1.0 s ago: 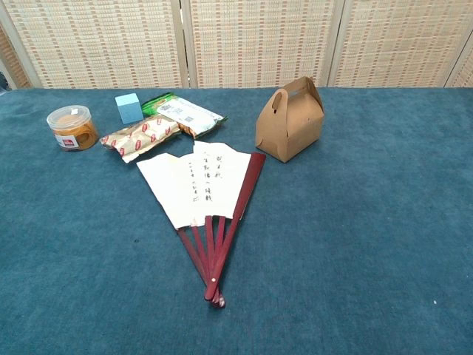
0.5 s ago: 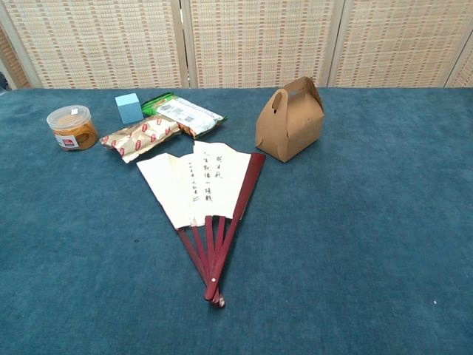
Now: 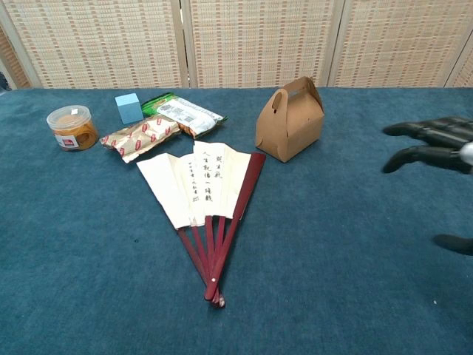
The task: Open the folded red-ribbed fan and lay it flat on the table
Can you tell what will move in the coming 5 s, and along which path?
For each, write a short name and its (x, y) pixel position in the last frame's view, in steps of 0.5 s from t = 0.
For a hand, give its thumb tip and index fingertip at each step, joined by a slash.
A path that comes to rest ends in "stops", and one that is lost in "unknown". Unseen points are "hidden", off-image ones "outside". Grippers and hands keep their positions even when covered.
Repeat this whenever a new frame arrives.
red-ribbed folding paper fan: (203, 203) (203, 203) (189, 202) (189, 201) (189, 202) (182, 191) (148, 150) (146, 106) (115, 89) (98, 97) (85, 109)
left robot hand: outside outside outside outside outside outside outside (30, 191)/(58, 130) (85, 183)/(100, 138) (98, 172)/(102, 137) (100, 146)/(93, 121)
right robot hand: (434, 240)/(384, 171) (280, 232)/(259, 201) (243, 222)/(235, 206) (236, 219)/(218, 190) (223, 220)/(207, 199) (208, 196)/(199, 182) (174, 121)/(169, 105) (157, 64)/(155, 46) (119, 51)/(121, 32) (101, 61)/(102, 39) (88, 64)/(88, 38)

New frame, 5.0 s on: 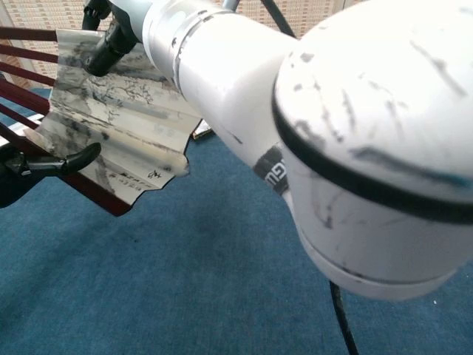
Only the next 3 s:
red-ribbed folding paper fan: (85, 109) (122, 80) (140, 68) (197, 129) (248, 198) (275, 235) (275, 235)
left robot hand: (100, 146)/(93, 121) (57, 138)/(63, 122) (44, 135)/(37, 115) (30, 153)/(48, 120) (19, 186)/(31, 137) (3, 195)/(18, 142) outside
right robot hand: (88, 64)/(88, 38) (145, 9)/(145, 0) (203, 4)/(201, 0) (285, 117)/(266, 79) (358, 244)/(302, 153) (447, 259)/(389, 199) outside

